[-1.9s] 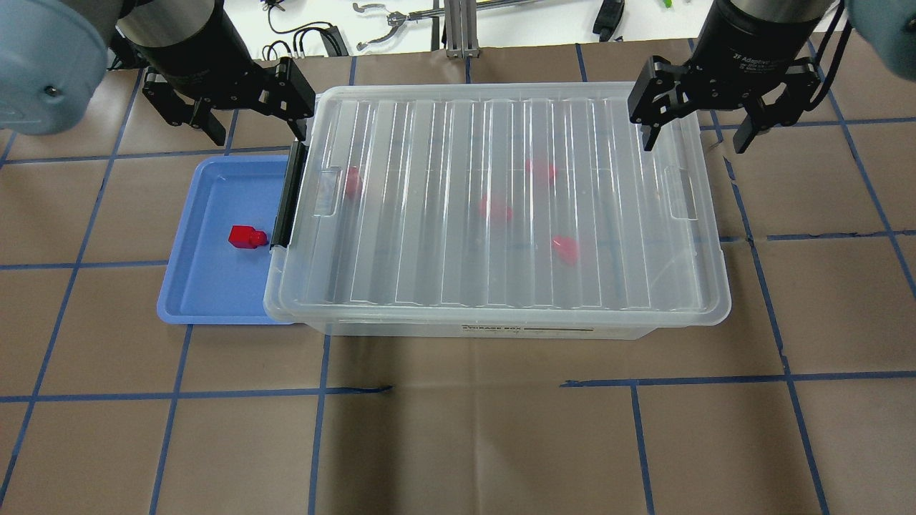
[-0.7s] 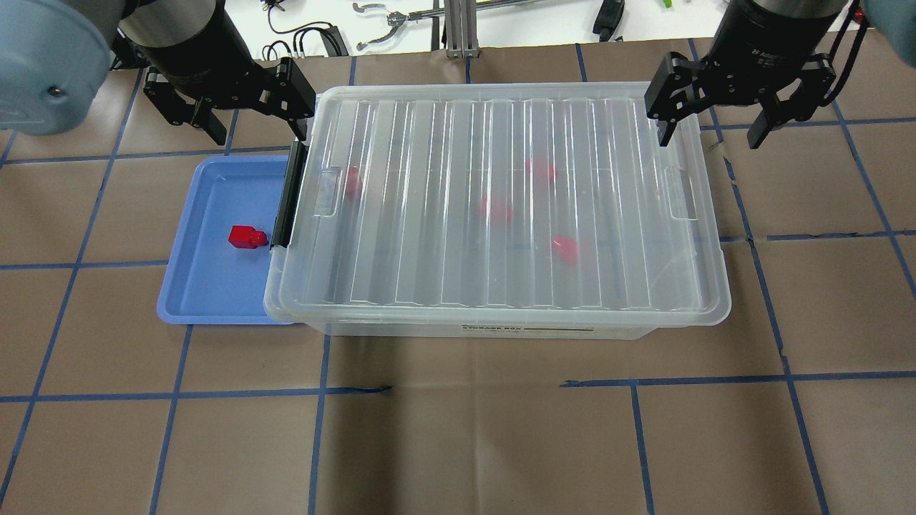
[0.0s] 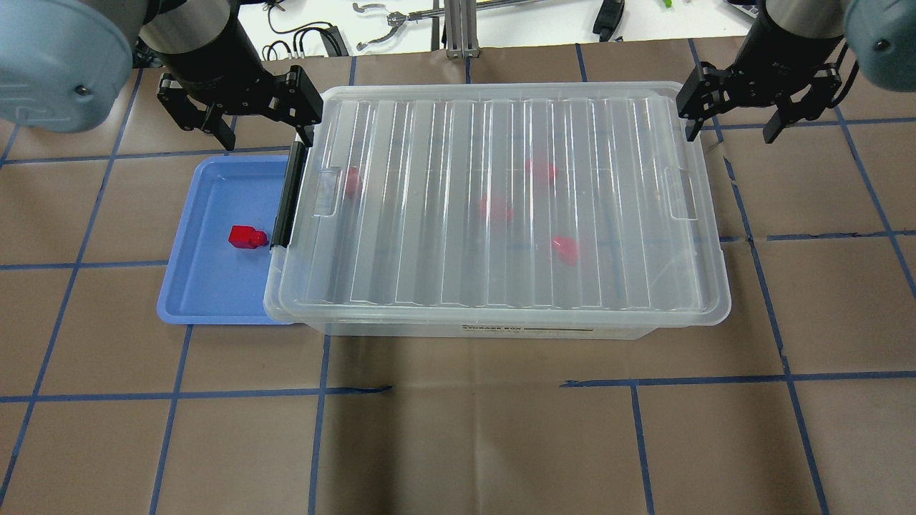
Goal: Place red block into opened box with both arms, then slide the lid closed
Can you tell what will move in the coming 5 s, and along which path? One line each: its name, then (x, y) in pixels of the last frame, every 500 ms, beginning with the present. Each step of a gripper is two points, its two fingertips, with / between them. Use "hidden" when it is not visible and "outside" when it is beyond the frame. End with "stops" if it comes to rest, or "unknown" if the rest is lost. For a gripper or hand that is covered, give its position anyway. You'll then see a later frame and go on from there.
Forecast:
clear ribbed plastic lid: (504, 203) (504, 203) (504, 203) (504, 203) (504, 203) (513, 203) (528, 203) (550, 203) (573, 203) (600, 203) (619, 203)
robot's left gripper: (234, 143)/(306, 140) (231, 144)/(303, 141) (228, 144)/(300, 140) (226, 145)/(300, 140) (224, 149)/(298, 145) (208, 154)/(281, 149) (151, 149)/(214, 158) (147, 164)/(184, 192) (193, 184)/(210, 226) (227, 196)/(232, 239) (238, 211)/(240, 251)
robot's right gripper: (693, 134)/(765, 136) (691, 170)/(758, 173) (692, 197)/(757, 202) (691, 207)/(755, 211) (696, 210)/(761, 212) (709, 213)/(775, 211) (724, 214)/(789, 210) (744, 214)/(810, 210) (769, 213)/(835, 208) (799, 215)/(866, 209) (819, 212)/(888, 204)

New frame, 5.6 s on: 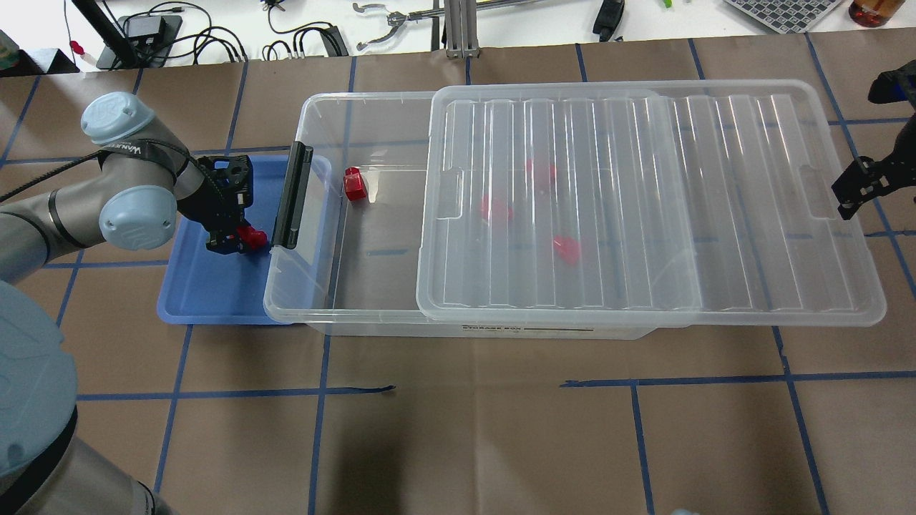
red block: (249, 237) (242, 223) (237, 201) (268, 174) (341, 188) (358, 210) (371, 227) (377, 237) (378, 244) stops
robot's left gripper: (244, 226)/(245, 250) (234, 216)/(234, 232) (217, 187)/(216, 205) (261, 162)/(261, 181) (334, 178)/(335, 196) (353, 209)/(354, 226) (365, 218)/(367, 235) (371, 234)/(372, 250) (370, 226)/(373, 249) (356, 190)/(363, 234) (318, 161)/(335, 206)
robot's right gripper: (846, 213)/outside (863, 209)/outside (857, 166)/outside (798, 129)/(883, 127) (692, 117)/(776, 119) (635, 124)/(718, 128) (637, 126)/(719, 128) stops

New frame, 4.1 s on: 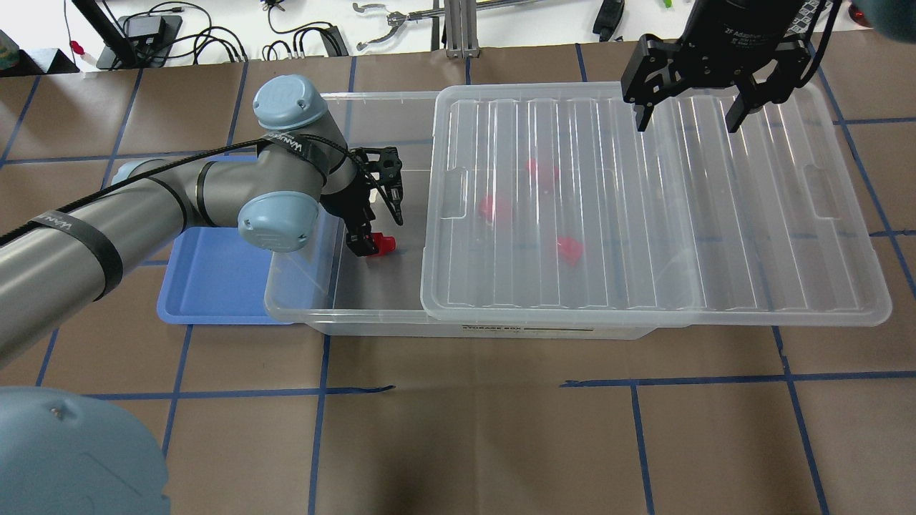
clear ribbed plastic lid: (647, 203) (647, 203) (647, 203) (647, 203) (647, 203) (647, 203) (647, 203) (643, 203) (638, 203) (633, 203) (612, 203)
robot's left gripper: (369, 222)/(372, 248) (354, 187)/(361, 231) (311, 159)/(330, 204) (243, 157)/(292, 189) (212, 165)/(280, 170) (211, 181)/(283, 174) stops
robot's right gripper: (643, 126)/(725, 127) (643, 125)/(726, 127) (643, 124)/(726, 126) (660, 115)/(743, 118) (775, 104)/(857, 106) (887, 127)/outside (911, 170)/outside (895, 214)/outside (873, 219)/outside (853, 220)/outside (832, 224)/(894, 229)

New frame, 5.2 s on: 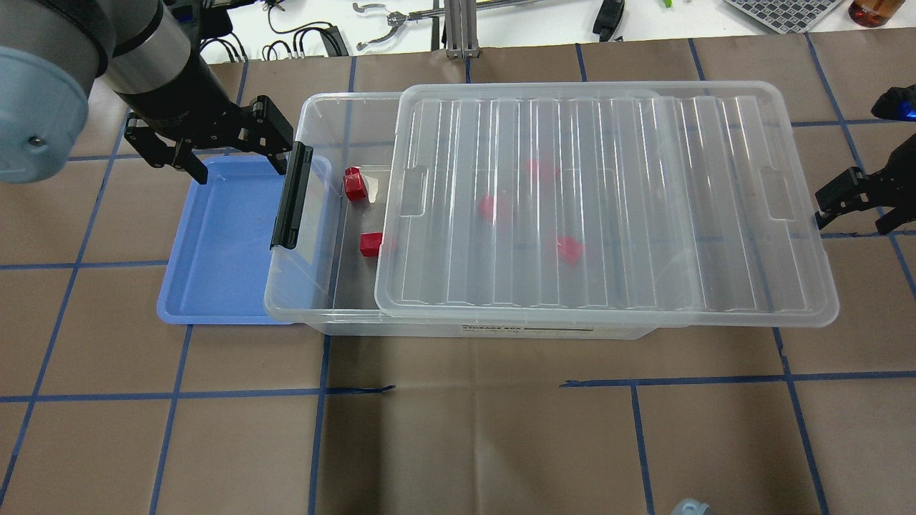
clear ribbed plastic lid: (601, 203) (584, 203) (565, 203) (552, 203) (550, 203) (547, 203) (542, 203) (533, 203) (513, 203) (504, 203) (504, 203)
robot's right gripper: (819, 224)/(880, 229) (798, 221)/(857, 225) (784, 222)/(843, 224) (756, 218)/(815, 221) (742, 225)/(799, 229) (716, 222)/(772, 226) (702, 222)/(756, 228) (683, 224)/(736, 232) (661, 226)/(714, 235) (654, 226)/(707, 234) (686, 206)/(744, 207)

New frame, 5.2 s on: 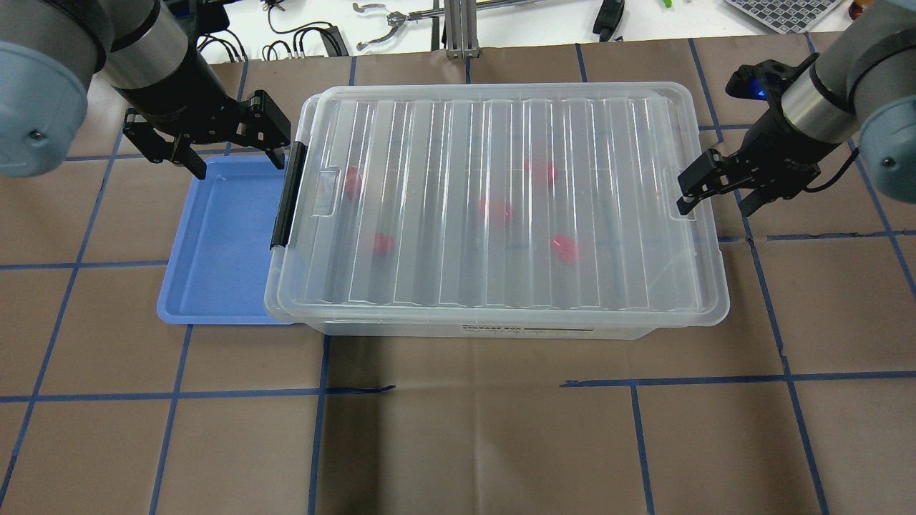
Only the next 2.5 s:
robot's right gripper: (711, 186)/(774, 184) (742, 160)/(814, 157) (682, 155)/(762, 152) (649, 159)/(729, 157) stops

